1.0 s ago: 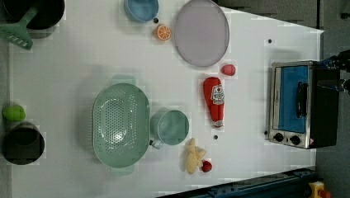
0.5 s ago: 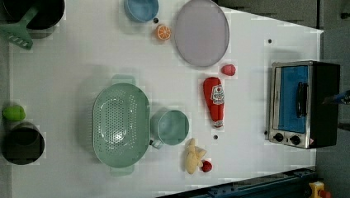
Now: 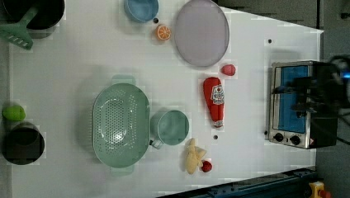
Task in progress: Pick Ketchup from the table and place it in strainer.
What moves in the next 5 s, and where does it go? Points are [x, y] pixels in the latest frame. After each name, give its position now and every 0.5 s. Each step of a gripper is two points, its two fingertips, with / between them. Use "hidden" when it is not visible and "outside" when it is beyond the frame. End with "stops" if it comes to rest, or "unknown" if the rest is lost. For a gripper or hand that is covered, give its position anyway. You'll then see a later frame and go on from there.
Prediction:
red ketchup bottle: [214, 100] [214, 100] [214, 100] [213, 102] [226, 98] [241, 93] [252, 87] [207, 112] [175, 120] [150, 122] [125, 124]
robot gripper: [272, 91]/[291, 108] [237, 96]/[257, 98] [224, 95]/[244, 96] [206, 106]/[222, 105] [214, 105]/[230, 105] [229, 102]/[245, 102] [235, 97]/[253, 98] [191, 123]/[210, 125] [174, 128]/[194, 131] [168, 126]/[189, 129] [162, 124]/[184, 128]

